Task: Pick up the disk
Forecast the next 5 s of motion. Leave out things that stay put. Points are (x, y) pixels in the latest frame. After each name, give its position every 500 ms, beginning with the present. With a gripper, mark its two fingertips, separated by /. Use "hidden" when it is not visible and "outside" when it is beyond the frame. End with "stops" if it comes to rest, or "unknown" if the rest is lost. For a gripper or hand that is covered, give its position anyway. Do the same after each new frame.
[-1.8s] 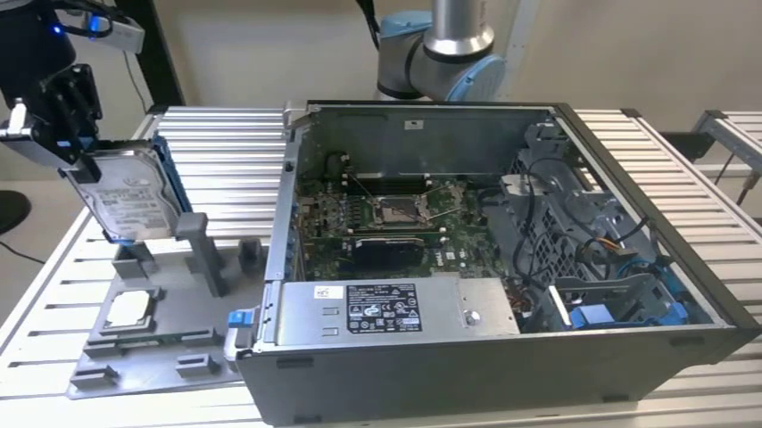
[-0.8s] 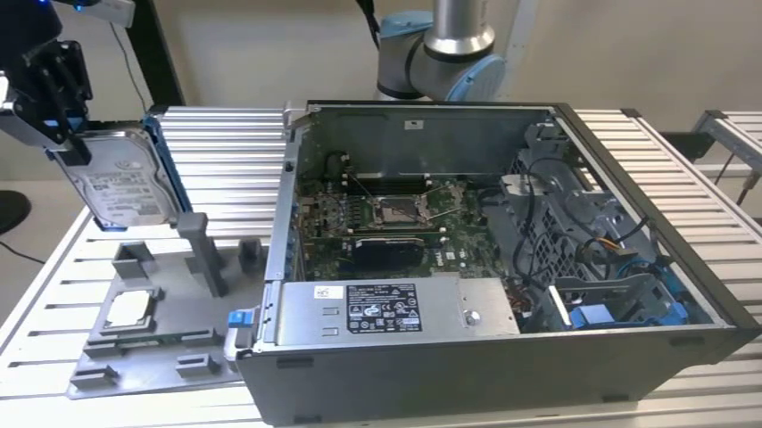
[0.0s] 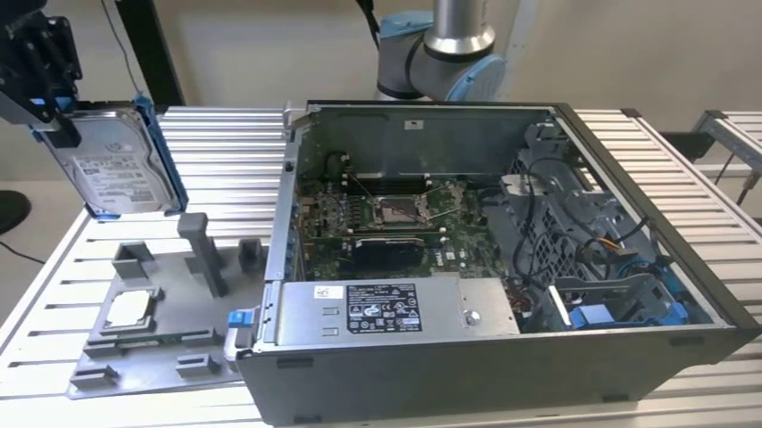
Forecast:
hard disk in blue caddy: (112, 163) (107, 152) (102, 141) (97, 130) (92, 119) (86, 107) (81, 95) (76, 85) (73, 80) stops
gripper: (75, 137)/(75, 137) (69, 126)/(69, 126) (62, 114)/(62, 114) (54, 101)/(54, 101) (47, 88)/(47, 88) (39, 74)/(39, 74) (31, 61)/(31, 61) (24, 48)/(24, 48) (19, 41)/(19, 41) stops

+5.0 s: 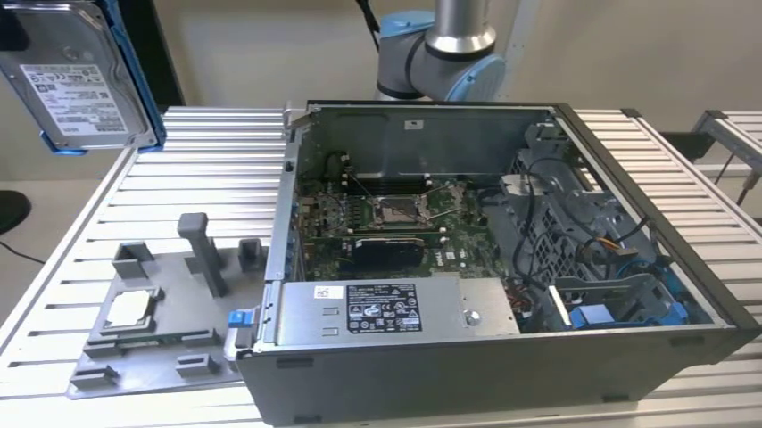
hard disk in blue caddy: (76, 77) (87, 78) (99, 78) (116, 78) (134, 79) (152, 80) (173, 80) (194, 81) (215, 81) (236, 82) (257, 83)
gripper: (24, 41)/(24, 41) (39, 41)/(39, 41) (56, 41)/(56, 41) (75, 42)/(75, 42) (97, 42)/(97, 42) (119, 43)/(119, 43) (142, 44)/(142, 44) (165, 45)/(165, 45) (189, 46)/(189, 46) (212, 47)/(212, 47) (236, 49)/(236, 49)

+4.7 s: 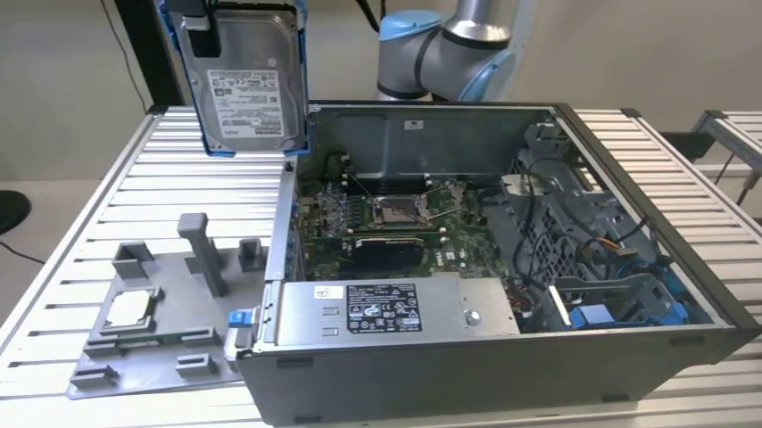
hard disk in blue caddy: (244, 82) (265, 83) (287, 85) (308, 86) (331, 88) (353, 91) (374, 94) (396, 98) (417, 101) (433, 108) (450, 115)
gripper: (222, 48)/(222, 48) (245, 50)/(245, 50) (267, 52)/(267, 52) (291, 54)/(291, 54) (315, 57)/(315, 57) (338, 60)/(338, 60) (361, 63)/(361, 63) (383, 66)/(383, 66) (402, 71)/(402, 71) (421, 78)/(421, 78) (439, 86)/(439, 86)

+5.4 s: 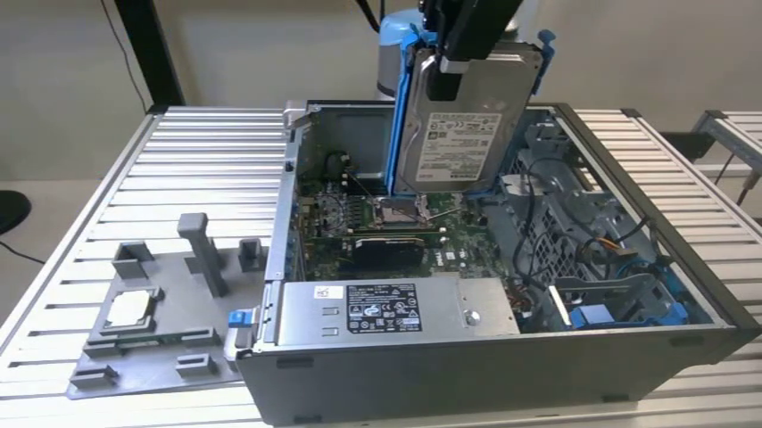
hard disk in blue caddy: (463, 120) (483, 132) (499, 143) (515, 153) (530, 162) (541, 166) (553, 169) (565, 172) (576, 175) (593, 180) (610, 183)
gripper: (453, 93)/(453, 93) (470, 103)/(470, 103) (486, 113)/(486, 113) (503, 124)/(503, 124) (517, 134)/(517, 134) (530, 140)/(530, 140) (535, 142)/(535, 142) (548, 143)/(548, 143) (564, 146)/(564, 146) (581, 150)/(581, 150) (599, 153)/(599, 153)

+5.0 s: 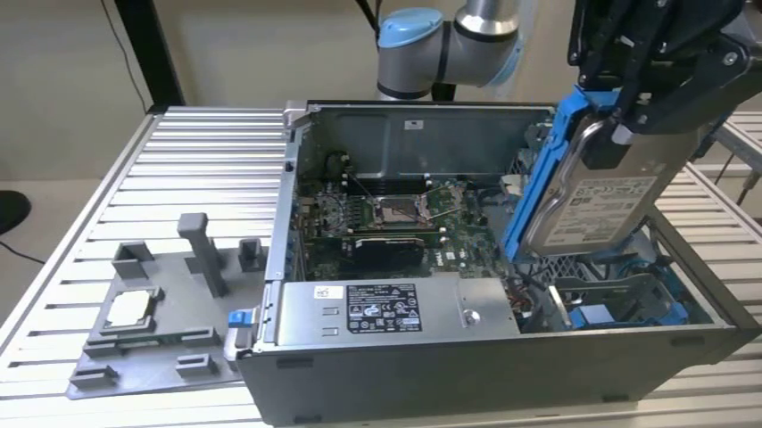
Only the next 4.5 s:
hard disk in blue caddy: (610, 183) (633, 187) (662, 194) (680, 198) (692, 202) (695, 203) stops
gripper: (599, 153)/(599, 153) (625, 156)/(625, 156) (651, 161)/(651, 161) (675, 166)/(675, 166) (692, 171)/(692, 171) stops

